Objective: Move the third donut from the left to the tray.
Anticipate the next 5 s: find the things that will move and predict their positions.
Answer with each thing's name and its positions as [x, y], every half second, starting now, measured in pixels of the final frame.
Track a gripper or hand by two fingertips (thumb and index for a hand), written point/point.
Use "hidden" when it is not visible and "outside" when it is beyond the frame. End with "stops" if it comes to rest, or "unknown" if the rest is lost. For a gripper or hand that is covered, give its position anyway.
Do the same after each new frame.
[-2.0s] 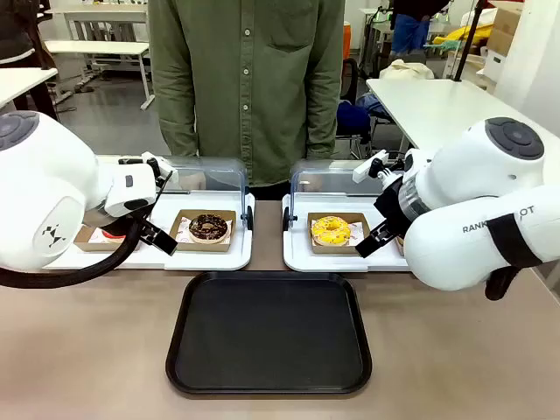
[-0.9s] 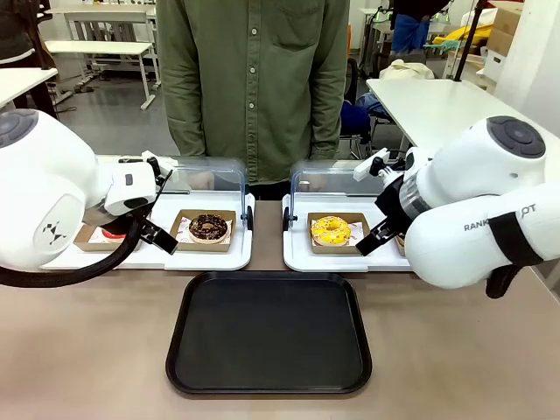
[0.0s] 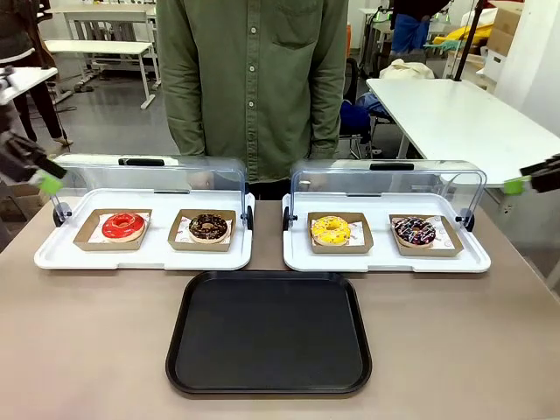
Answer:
robot's left gripper: [61, 199]/[68, 182] outside/[14, 195] outside stops
robot's right gripper: [526, 175]/[512, 186] [555, 181]/[554, 193] outside outside stops

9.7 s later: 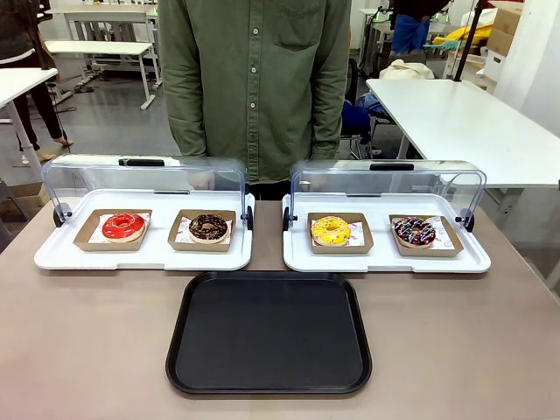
hand on the left: [213, 188]/[207, 195] [213, 188]/[207, 195] [213, 188]/[207, 195] [213, 188]/[207, 195] [213, 188]/[206, 195] [212, 188]/[205, 195] [208, 188]/[201, 195] [198, 190]/[191, 197] [184, 191]/[177, 198] [188, 191]/[181, 198] [192, 190]/[185, 197]
hand on the right: [305, 186]/[311, 194] [306, 186]/[311, 194] [306, 186]/[312, 194] [306, 186]/[312, 194] [305, 182]/[310, 190] [307, 156]/[311, 171] [327, 134]/[331, 157] [325, 148]/[332, 167] [319, 150]/[331, 168] stops

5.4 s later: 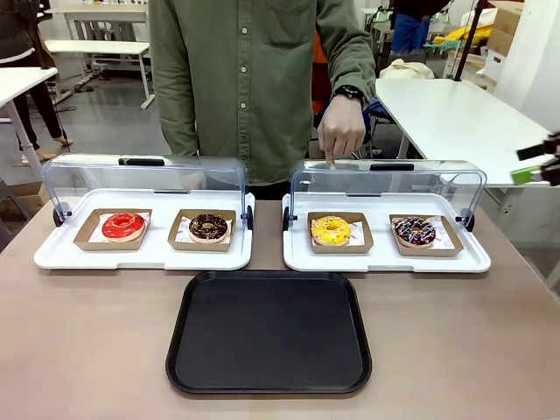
robot's right gripper: [521, 157]/[516, 176] [442, 173]/[433, 203] [382, 199]/[377, 236] [374, 208]/[371, 242] [373, 207]/[370, 241] [362, 217]/[362, 250] [357, 218]/[359, 250] [360, 224]/[362, 255] [360, 237]/[361, 251] [363, 246]/[363, 250] [363, 249]/[363, 250]

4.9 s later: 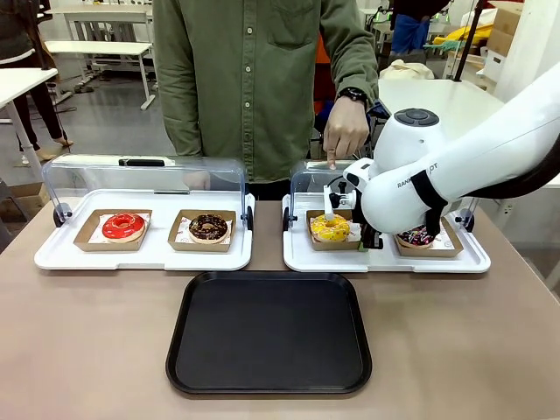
yellow donut in cardboard box: [338, 230] [339, 229] [341, 228] [330, 236] [317, 246] [303, 256] [277, 281] [264, 301] [265, 304] stops
hand on the right: [326, 149]/[332, 168] [320, 164]/[325, 179] [314, 180]/[319, 190] [310, 184]/[316, 193] [308, 185]/[313, 194] stops
robot's right gripper: [363, 248]/[363, 251] [363, 248]/[363, 249] [362, 248]/[362, 249] [365, 251]/[365, 251] [369, 257]/[369, 258] [338, 278]/[338, 279] [310, 311]/[310, 312] [296, 331]/[296, 332] [297, 337]/[297, 338] [297, 328]/[298, 343] [296, 304]/[296, 343]

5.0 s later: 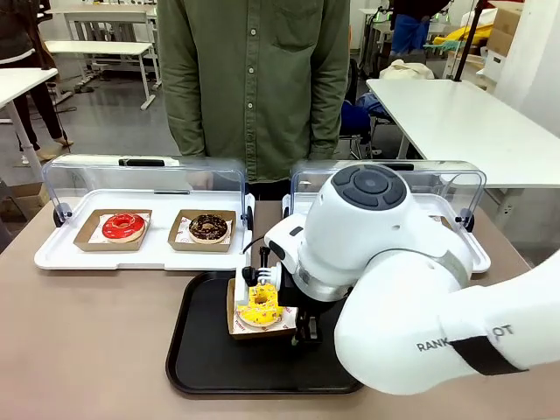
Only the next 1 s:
robot's right gripper: [296, 304]/[296, 343] [302, 293]/[302, 342] [302, 297]/[303, 345]

